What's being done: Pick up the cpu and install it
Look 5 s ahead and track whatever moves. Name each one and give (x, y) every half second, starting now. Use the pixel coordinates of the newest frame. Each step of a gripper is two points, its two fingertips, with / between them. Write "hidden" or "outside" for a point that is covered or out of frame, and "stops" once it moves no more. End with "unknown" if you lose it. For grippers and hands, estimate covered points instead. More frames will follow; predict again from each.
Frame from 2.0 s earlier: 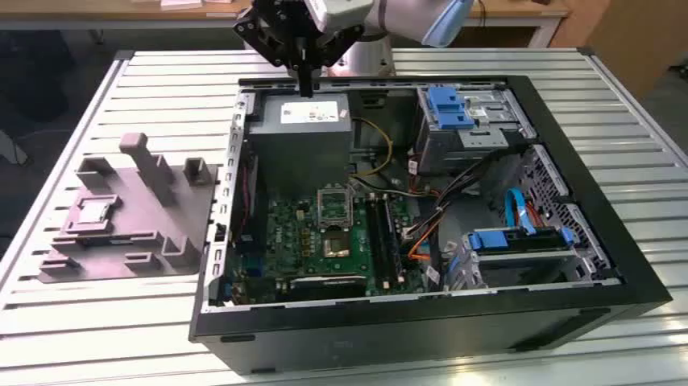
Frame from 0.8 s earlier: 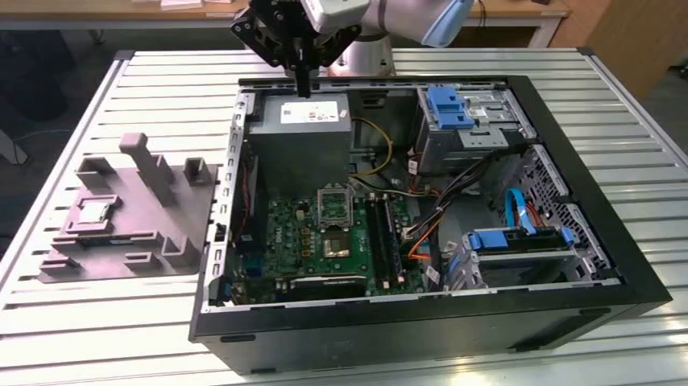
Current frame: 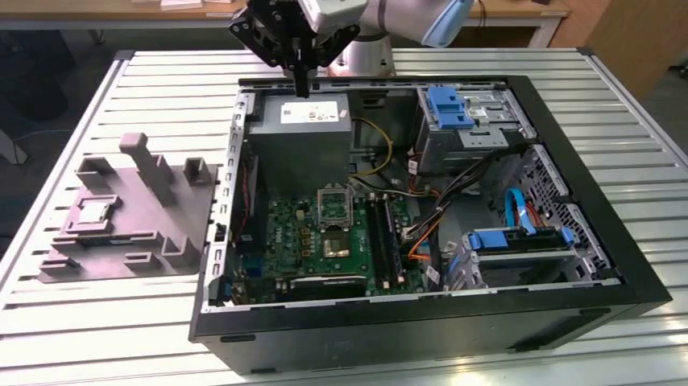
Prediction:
gripper: (306, 96)/(305, 96) (303, 101)/(302, 101) (302, 101)/(302, 101) (302, 102)/(301, 102) (301, 103)/(301, 103) (301, 103)/(300, 103) (300, 104)/(299, 104) (296, 105)/(296, 105) stops

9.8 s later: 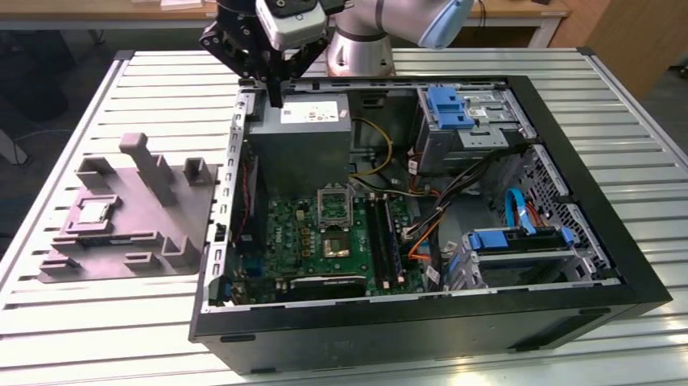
gripper: (280, 107)/(280, 107) (275, 107)/(274, 107) (259, 109)/(258, 109) (257, 109)/(257, 109) (256, 109)/(255, 109) (255, 109)/(255, 109) (252, 109)/(252, 109) (248, 110)/(248, 110) (243, 110)/(243, 110) stops

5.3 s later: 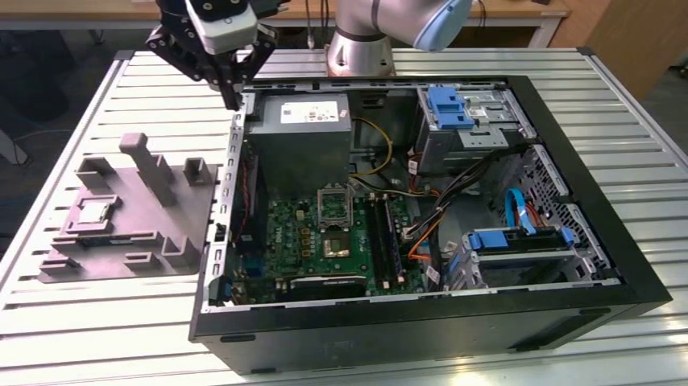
gripper: (238, 110)/(237, 110) (236, 110)/(236, 110) (235, 110)/(234, 110) (234, 110)/(234, 110) (234, 110)/(234, 110) (234, 113)/(233, 113) (233, 113)/(232, 113) (226, 113)/(225, 114) (220, 114)/(219, 114) (215, 114)/(215, 114) (214, 114)/(213, 114)

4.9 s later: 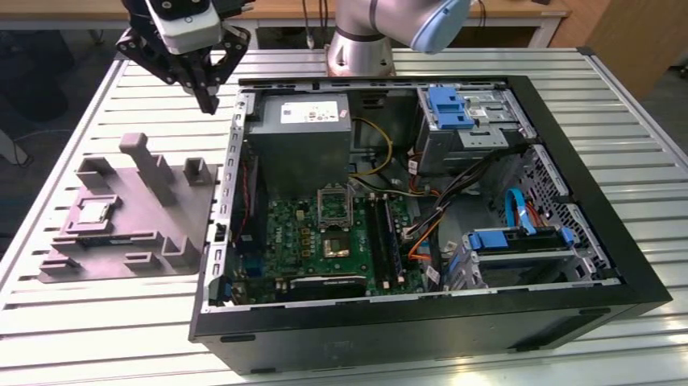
gripper: (214, 114)/(213, 114) (214, 114)/(213, 114) (212, 114)/(211, 114) (210, 114)/(209, 114) (208, 114)/(207, 114) (206, 115)/(206, 115) (205, 115)/(204, 115) (203, 115)/(203, 115) stops

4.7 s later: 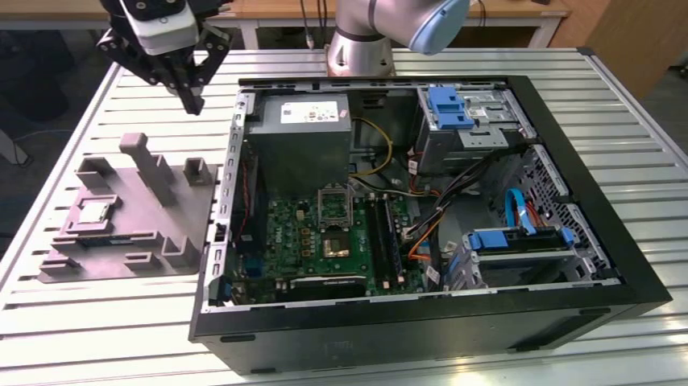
gripper: (199, 115)/(199, 115) (198, 115)/(197, 115) (196, 115)/(196, 115) (195, 115)/(195, 115) (190, 115)/(190, 115) (184, 116)/(183, 116) (179, 116)/(179, 116) (176, 116)/(176, 116) (174, 116)/(173, 116) stops

